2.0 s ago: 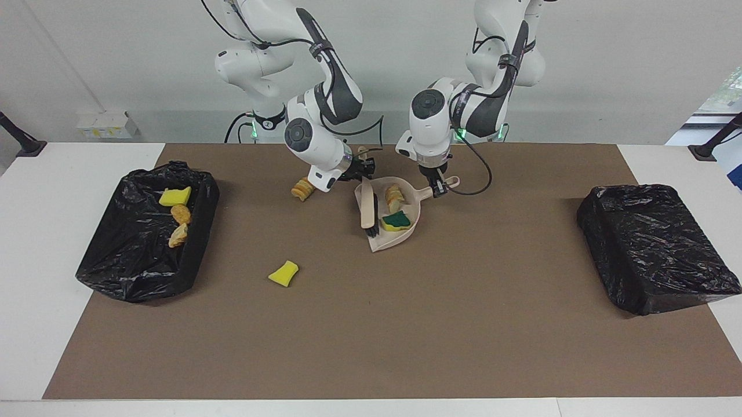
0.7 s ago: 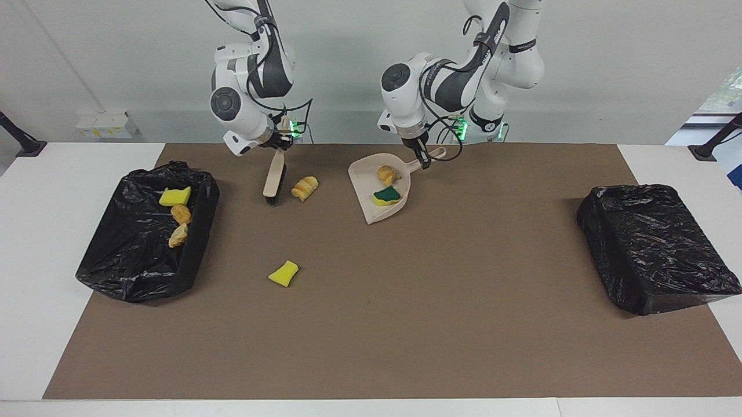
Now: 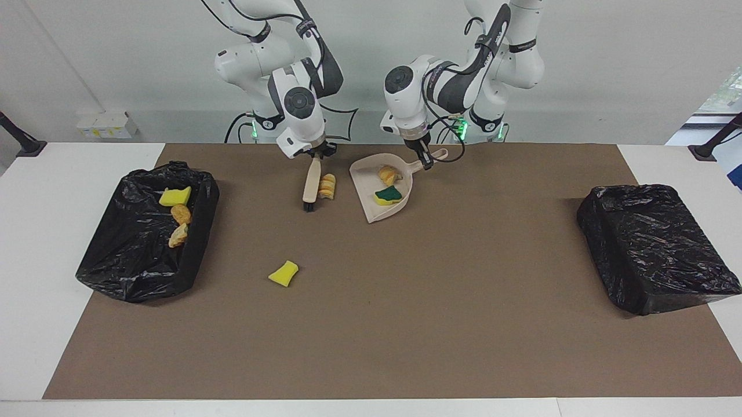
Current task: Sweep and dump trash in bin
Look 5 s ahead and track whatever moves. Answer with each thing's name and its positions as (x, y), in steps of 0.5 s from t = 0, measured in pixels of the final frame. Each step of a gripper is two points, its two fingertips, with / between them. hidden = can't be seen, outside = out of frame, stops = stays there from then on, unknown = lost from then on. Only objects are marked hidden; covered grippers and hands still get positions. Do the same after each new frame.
beige hand brush: (313, 177) (352, 182) (356, 182) (313, 206) (268, 231) (263, 257) (296, 254) (337, 241) (358, 231) (331, 232) (293, 224)
beige dustpan: (384, 184) (387, 186) (392, 197) (392, 212) (393, 227) (386, 230) (386, 228) (386, 225) (387, 225) (386, 221) (393, 213)
striped croissant: (327, 186) (361, 191) (378, 198) (381, 214) (384, 230) (376, 233) (375, 230) (377, 227) (382, 225) (379, 222) (385, 214)
golden pastry piece: (388, 175) (393, 177) (395, 186) (396, 200) (398, 215) (392, 217) (392, 215) (393, 213) (393, 212) (392, 210) (400, 203)
green and yellow sponge: (388, 196) (391, 198) (399, 208) (404, 224) (409, 239) (401, 242) (400, 239) (400, 237) (404, 233) (401, 230) (409, 225)
yellow sponge piece: (283, 273) (283, 273) (283, 273) (283, 273) (283, 273) (285, 273) (315, 264) (359, 249) (385, 244) (378, 242) (382, 234)
robot's left gripper: (423, 162)/(427, 169) (427, 165)/(431, 172) (429, 173)/(433, 180) (436, 188)/(442, 195) (434, 197)/(440, 205) (428, 203)/(434, 211) (427, 199)/(432, 206) (429, 196)/(434, 204) (429, 197)/(434, 205) (429, 200)/(433, 208) (441, 197)/(444, 205)
robot's right gripper: (315, 156)/(323, 157) (353, 160)/(360, 161) (352, 161)/(359, 159) (308, 174)/(316, 173) (260, 207)/(269, 206) (252, 235)/(261, 235) (291, 228)/(300, 229) (326, 218)/(333, 216) (347, 208)/(354, 204) (319, 211)/(326, 208) (286, 204)/(295, 202)

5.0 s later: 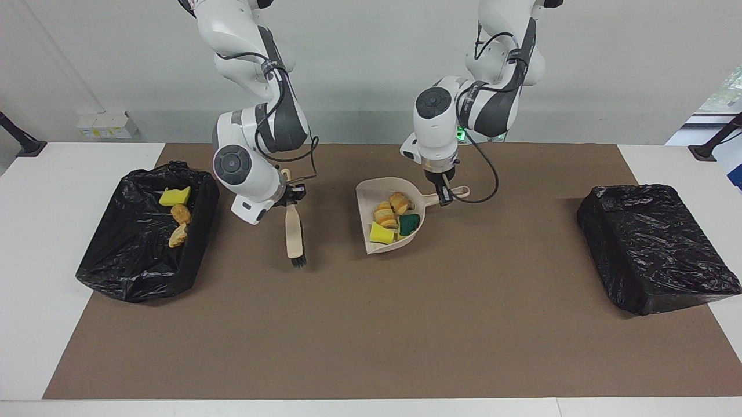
beige hand brush: (293, 224) (319, 219) (367, 193) (382, 180) (391, 169) stops
beige dustpan: (393, 213) (462, 211) (565, 215) (666, 216) (715, 219) (719, 204) (694, 197) (608, 204) (514, 221) (444, 238) (406, 250)
striped croissant: (385, 214) (453, 212) (556, 215) (655, 217) (689, 222) (650, 231) (625, 236) stops
golden pastry piece: (400, 203) (466, 202) (566, 204) (666, 206) (702, 209) (657, 212) (628, 214) hidden (628, 214) stops
green and yellow sponge: (408, 225) (480, 225) (587, 228) (693, 228) (727, 233) (676, 234) (643, 234) stops
yellow sponge piece: (381, 234) (453, 232) (562, 235) (665, 237) (694, 244) (665, 257) (646, 265) stops
robot's left gripper: (441, 197)/(444, 205) (511, 193)/(516, 202) (623, 195)/(632, 204) (737, 185)/outside outside outside outside (668, 167)/(676, 178) (556, 183)/(565, 191) (468, 195)/(477, 201) (414, 204)/(425, 207)
robot's right gripper: (286, 204)/(295, 202) (310, 197)/(318, 196) (365, 170)/(373, 170) (377, 160)/(384, 160) (385, 152)/(392, 151) (377, 154)/(397, 153) (341, 175)/(372, 172) (281, 195)/(316, 187) (216, 206)/(254, 196) (175, 201)/(217, 195) (147, 195)/(191, 192)

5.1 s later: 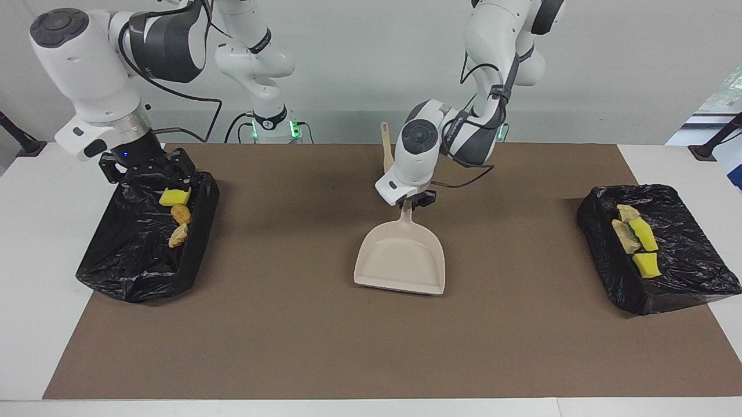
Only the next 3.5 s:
robot's left gripper: (403, 207)/(413, 209) (389, 213)/(400, 214) (390, 212)/(422, 214) (447, 203)/(482, 204) (507, 179)/(543, 183) (547, 141)/(588, 145) (555, 145)/(598, 149) (554, 139)/(596, 144)
robot's right gripper: (141, 193)/(185, 189) (155, 167)/(197, 173) (144, 151)/(183, 158) (141, 154)/(182, 159) (148, 160)/(190, 162) stops

